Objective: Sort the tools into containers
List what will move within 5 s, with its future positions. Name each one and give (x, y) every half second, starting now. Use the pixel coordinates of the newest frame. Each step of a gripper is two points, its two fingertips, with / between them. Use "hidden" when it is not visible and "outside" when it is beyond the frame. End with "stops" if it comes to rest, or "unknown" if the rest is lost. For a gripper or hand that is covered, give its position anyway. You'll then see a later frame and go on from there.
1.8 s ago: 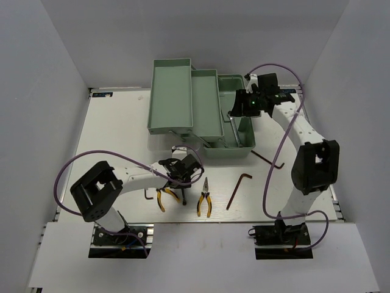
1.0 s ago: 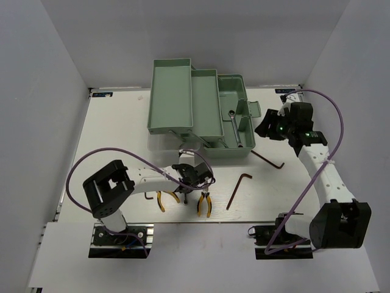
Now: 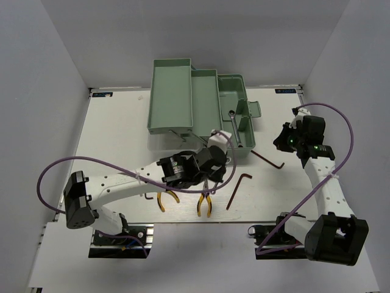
small silver wrench: (220, 176) hidden hidden hidden (226, 134) stops
medium dark hex key: (268, 161) (268, 161) (268, 161) (268, 161) (268, 161) (273, 169) (271, 156) (232, 115) (212, 102) (209, 110) (208, 115)
robot's left gripper: (223, 168)/(224, 168) (243, 123)/(244, 124) (228, 108)/(245, 111) (201, 129)/(215, 137) (170, 164)/(184, 172) (171, 169)/(185, 176) (180, 175)/(192, 182) (188, 179)/(199, 186) (201, 182)/(212, 189) (218, 186)/(228, 196) (238, 183)/(245, 190)
robot's right gripper: (275, 142)/(275, 142) (276, 149)/(277, 149) (265, 158)/(277, 154) (265, 167)/(271, 161) (269, 164)/(269, 163) (276, 176)/(276, 176) (275, 160)/(275, 160) (233, 112)/(233, 112) (210, 101)/(210, 101) (216, 102)/(221, 104) (270, 125)/(271, 125)

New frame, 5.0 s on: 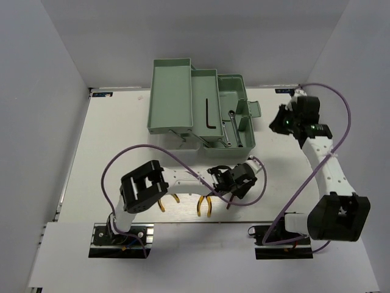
large brown hex key: (238, 190) (235, 186) (237, 184) (226, 127) (209, 114) (211, 113) (214, 113) stops
thin brown hex key: hidden hidden (146, 185) (146, 185) (146, 185) (146, 185) (146, 185) (146, 185) (146, 184) (149, 183) (150, 178)
robot's left gripper: (238, 183)/(245, 190) (236, 183)/(237, 183) (237, 184)/(238, 184) (232, 115)/(233, 115) (208, 98)/(211, 98) (207, 99)/(207, 99) (143, 169)/(155, 168) (144, 187)/(149, 187) (141, 189)/(147, 188) (148, 186)/(148, 186) (147, 185)/(147, 185)
robot's right gripper: (270, 126)/(271, 126) (278, 149)/(279, 150) (280, 150)/(286, 153) (288, 153)/(288, 153) (280, 151)/(287, 154) (267, 151)/(267, 151) (245, 150)/(247, 148) (241, 156)/(242, 156) stops

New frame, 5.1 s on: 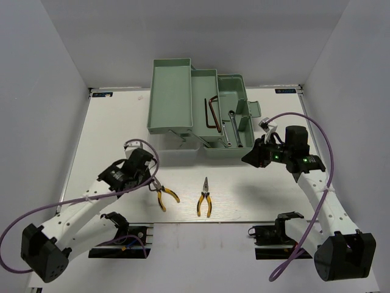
thin brown hex key: (151, 177) (183, 151) (216, 126) (217, 101) (214, 110) stops
yellow-handled pliers: (205, 198) (205, 198) (205, 198) (205, 198) (205, 198) (205, 198) (202, 198) (199, 199) (198, 194) (186, 172) (170, 118)
robot's left gripper: (148, 178)/(148, 178) (182, 172)/(182, 172) (215, 127)/(215, 127) (214, 97)/(214, 97) (203, 101)/(216, 105) (171, 137)/(174, 137) (144, 189)/(158, 188) (144, 193)/(158, 191) (145, 192)/(158, 190) (150, 197)/(162, 195) (150, 199)/(162, 197)
robot's right gripper: (242, 158)/(244, 157) (243, 157)/(245, 156) (244, 157)/(246, 156) (244, 159)/(247, 157) (234, 167)/(238, 163) (215, 192)/(219, 186) (203, 208)/(207, 201) (199, 198)/(202, 195) (203, 194)/(204, 194) (191, 177)/(191, 175) (170, 107)/(172, 106)

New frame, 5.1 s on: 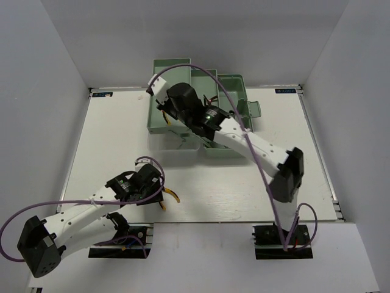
yellow-handled pliers: (163, 193) (163, 193) (166, 191) (172, 191) (191, 142) (183, 78) (174, 103) stops
robot's left gripper: (150, 200)/(162, 198) (153, 201)/(162, 200) (161, 199)/(164, 199) (166, 201)/(168, 201) (185, 148)/(187, 149) (177, 87)/(179, 87) (162, 95)/(176, 96) (152, 120)/(152, 120) (129, 178)/(146, 172) (131, 187)/(146, 178) (136, 197)/(150, 187)
robot's right gripper: (170, 102)/(171, 101) (172, 104)/(183, 93) (218, 106)/(233, 98) (237, 154)/(237, 154) (232, 183)/(232, 183) (235, 180)/(235, 180) (234, 182)/(239, 173) (216, 177)/(216, 172) (180, 157)/(178, 150) (167, 159)/(164, 150) (163, 153)/(163, 152)

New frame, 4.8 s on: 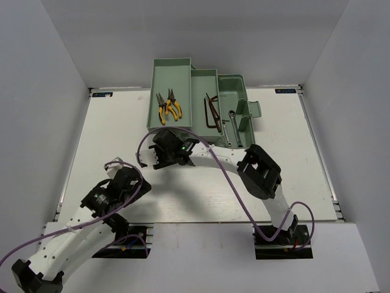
green toolbox with clear lid: (202, 110) (201, 110) (201, 110) (202, 110) (202, 110) (203, 110) (205, 110) (209, 110) (213, 109) (217, 112) (219, 114)
large brown hex key: (214, 113) (214, 114) (217, 114) (221, 114) (224, 114) (227, 114) hidden hidden hidden hidden hidden
thin brown hex key: (213, 107) (213, 108) (214, 108) (219, 109) (222, 110) hidden hidden hidden hidden hidden hidden
yellow-handled pliers: (173, 105) (173, 106) (178, 106) (189, 105) (197, 104) (200, 104) hidden (214, 107) (218, 108) (221, 115) (222, 121)
yellow-handled pliers: (165, 109) (164, 111) (168, 111) (179, 109) (187, 109) (191, 110) (196, 112) (203, 113) (208, 114) (212, 119) (213, 123)
robot's left gripper: (134, 195)/(149, 185) (140, 198)/(152, 187) (156, 189)/(163, 181) (150, 186)/(156, 177) (153, 162)/(157, 153) (158, 141)/(163, 134) (159, 135)/(164, 128) (162, 117)/(167, 111) (167, 103)/(172, 97) (187, 91)/(191, 86) (179, 102)/(187, 95)
robot's right gripper: (165, 158)/(163, 149) (164, 155)/(164, 155) (166, 154)/(166, 154) (168, 146)/(168, 146) (173, 146)/(173, 146) (174, 150)/(177, 136) (186, 114)/(186, 114) (268, 100)/(268, 100) (255, 130)/(255, 130) (246, 133)/(246, 133) (243, 134)/(243, 134)

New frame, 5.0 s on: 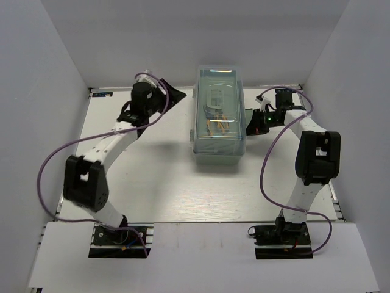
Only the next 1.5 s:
robot's left gripper: (175, 103)/(185, 95) (184, 137)/(187, 135) (194, 142)/(197, 141) (166, 134)/(183, 132)
robot's right gripper: (243, 134)/(243, 134) (258, 132)/(262, 131) (266, 137)/(271, 137) (266, 135)/(285, 135)

